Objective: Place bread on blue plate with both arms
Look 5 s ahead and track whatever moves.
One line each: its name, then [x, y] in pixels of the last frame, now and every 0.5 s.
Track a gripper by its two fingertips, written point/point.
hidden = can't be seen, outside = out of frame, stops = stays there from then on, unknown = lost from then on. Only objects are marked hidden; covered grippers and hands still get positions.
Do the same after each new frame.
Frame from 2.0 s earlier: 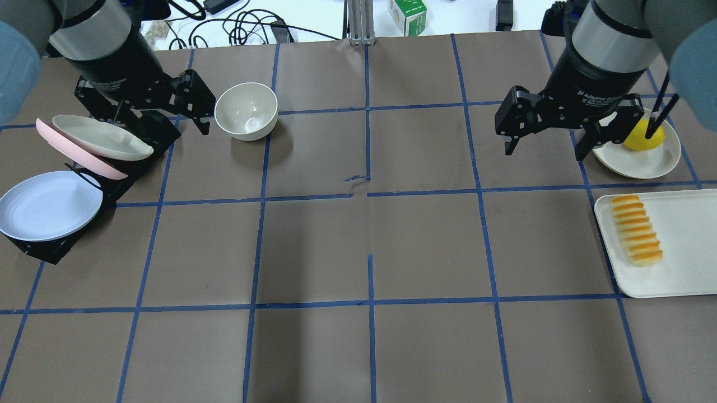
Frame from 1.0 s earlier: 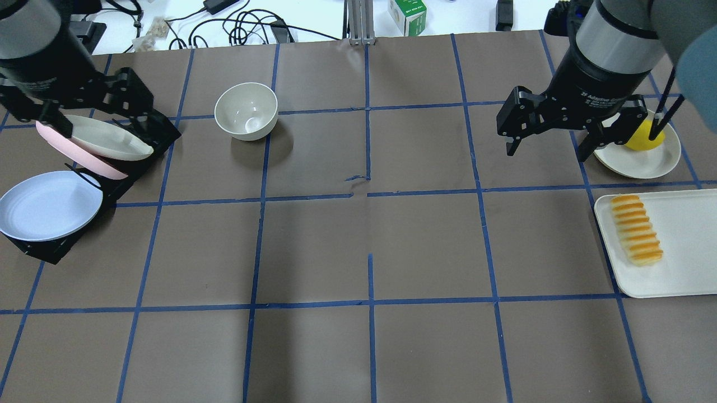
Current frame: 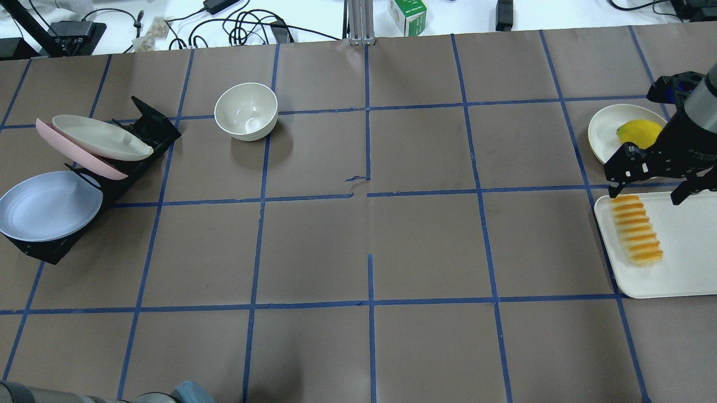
ridged yellow bread: [636, 229] [636, 229] [636, 229] [637, 229] [643, 225] [649, 222] [667, 181] [629, 153] [580, 148] [530, 156] [511, 159]
blue plate: [49, 206] [49, 206] [49, 206] [50, 206] [51, 204] [53, 203] [45, 209] [21, 220] [29, 211] [146, 177] [259, 176]
robot's left gripper: outside outside/[5, 202] outside/[22, 207] outside/[20, 215] [6, 225]/[13, 221] [6, 221]/[6, 221] outside outside outside [93, 188]/[93, 188] [236, 183]/[236, 183]
robot's right gripper: [612, 193]/[670, 200] [633, 214]/[686, 220] [632, 223]/[681, 229] [623, 233]/[667, 238] [622, 238]/[655, 242] [647, 234]/[654, 235] [671, 192]/[679, 193] [626, 162]/[632, 163] [564, 161]/[571, 162] [525, 168]/[531, 169] [508, 169]/[514, 170]

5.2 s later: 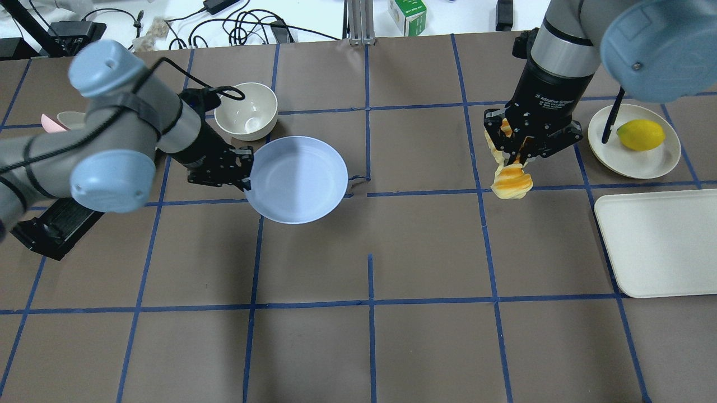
ridged yellow bread: [507, 159] [501, 151] [469, 153] [421, 161] [378, 190] [365, 206] [363, 215] [367, 219] stops
blue plate: [296, 179] [349, 208] [360, 216] stops
robot's left gripper: [264, 194]/[264, 194] [313, 221]/[313, 221] [315, 218]/[319, 217] [267, 177]/[304, 162] [179, 145]/[228, 142] [170, 131]/[224, 133] [151, 130]/[207, 131] [141, 144]/[198, 141] [144, 146]/[200, 141] [143, 134]/[201, 131] [149, 127]/[207, 125]
robot's right gripper: [507, 168]/[513, 169] [503, 161]/[509, 162] [486, 155]/[492, 156] [423, 166]/[428, 167] [378, 194]/[383, 194] [363, 215]/[368, 215] [361, 224]/[366, 224] [347, 222]/[381, 224] [357, 202]/[400, 203] [433, 167]/[482, 167] [492, 153]/[551, 157]

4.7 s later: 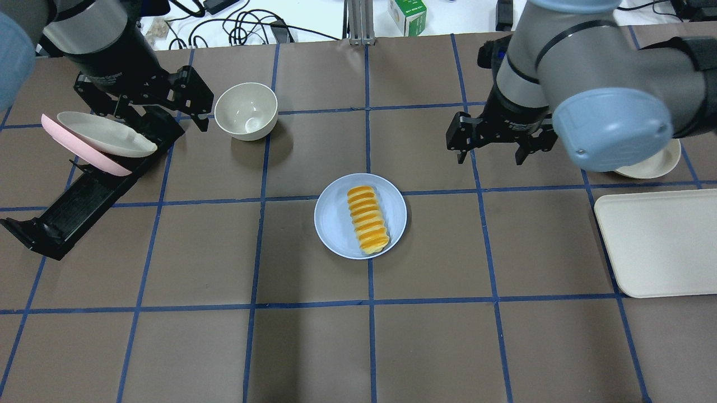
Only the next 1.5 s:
robot's right gripper: [461, 159]/[514, 161] [508, 153]/[570, 157] [513, 158]/[576, 163] [513, 160]/[576, 165]

